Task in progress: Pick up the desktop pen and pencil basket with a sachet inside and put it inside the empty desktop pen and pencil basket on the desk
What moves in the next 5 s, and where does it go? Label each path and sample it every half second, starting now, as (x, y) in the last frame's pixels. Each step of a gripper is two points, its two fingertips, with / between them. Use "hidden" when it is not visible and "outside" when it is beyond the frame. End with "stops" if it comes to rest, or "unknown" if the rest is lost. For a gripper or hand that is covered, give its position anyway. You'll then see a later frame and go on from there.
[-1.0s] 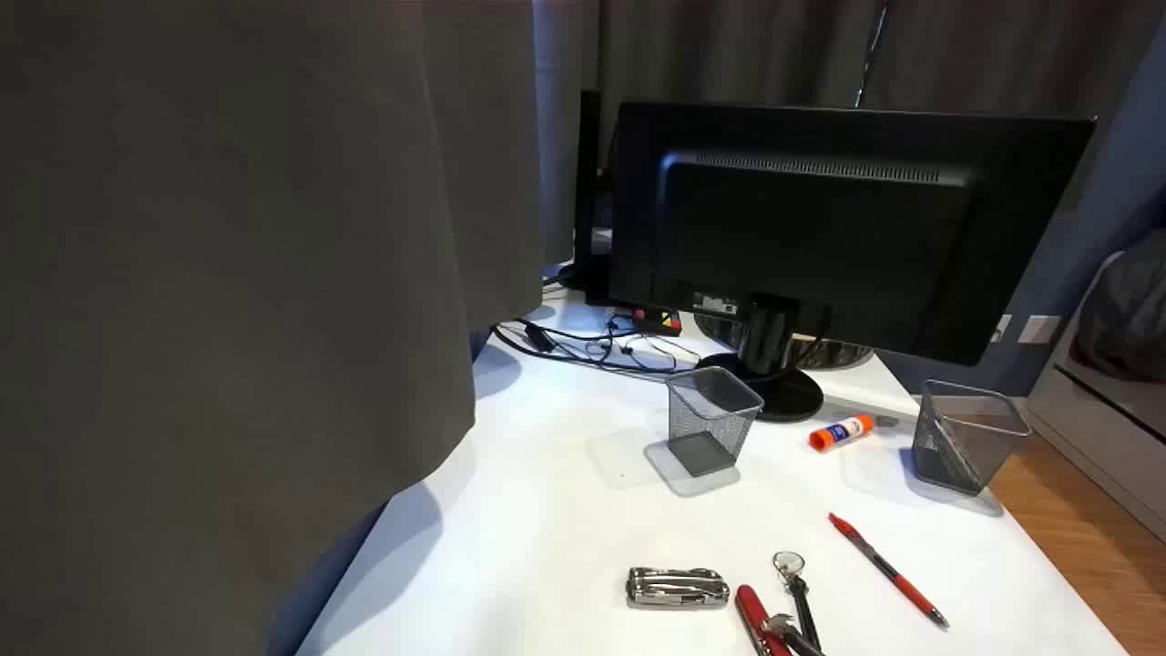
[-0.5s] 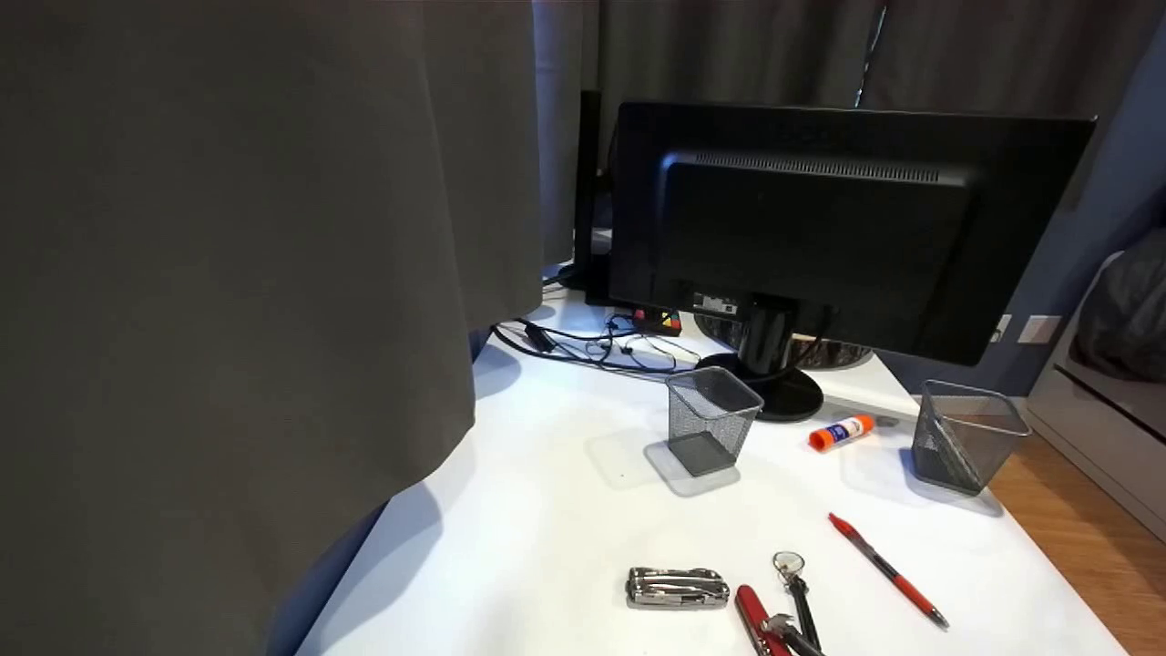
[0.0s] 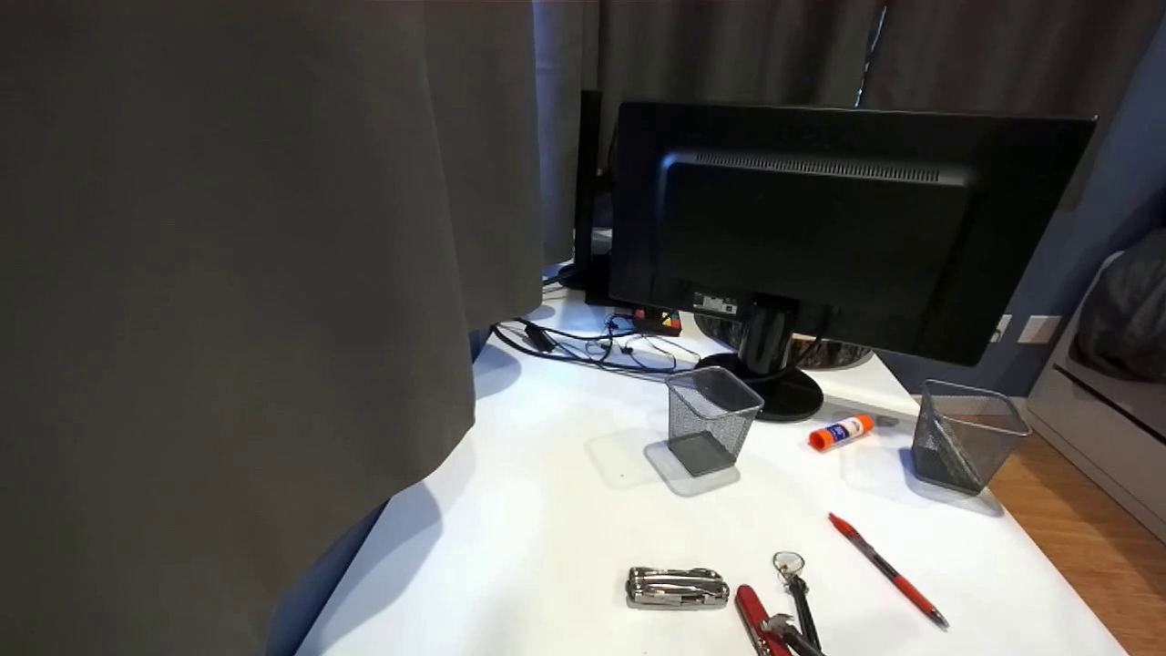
mesh pen basket with sachet: (964, 437) (964, 437) (964, 437) (964, 437) (964, 437) (963, 438) (958, 443) (917, 359) (884, 336) (802, 322) (751, 348)
gripper: outside (1163, 320)/(1151, 363) (1133, 334)/(1130, 380) (1042, 369)/(1050, 420) (978, 402)/(981, 444) (955, 425)/(956, 440) (941, 431)/(941, 434) (906, 349)/(907, 353) (871, 319)/(873, 323) (795, 308)/(798, 313) (763, 340)/(766, 343)

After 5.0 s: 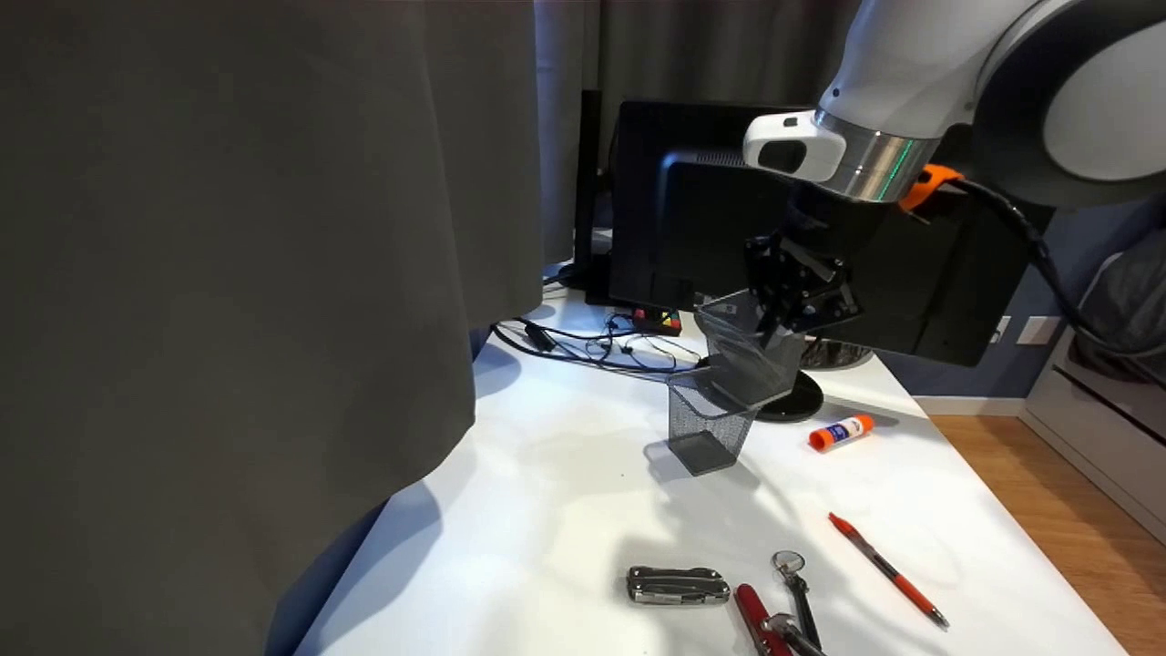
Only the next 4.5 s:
mesh pen basket with sachet: (751, 348) (719, 335) (707, 335) (707, 342) (704, 336) (707, 326) (728, 332) (729, 355) (722, 379) (714, 403)
gripper: (763, 340)/(766, 343) (731, 327)/(734, 331) (716, 330)/(719, 333) (707, 336)/(710, 339) (705, 334)/(707, 338) (702, 318)/(705, 323) (728, 323)/(731, 327) (731, 345)/(734, 349) (718, 354)/(721, 358) (721, 351)/(732, 365)

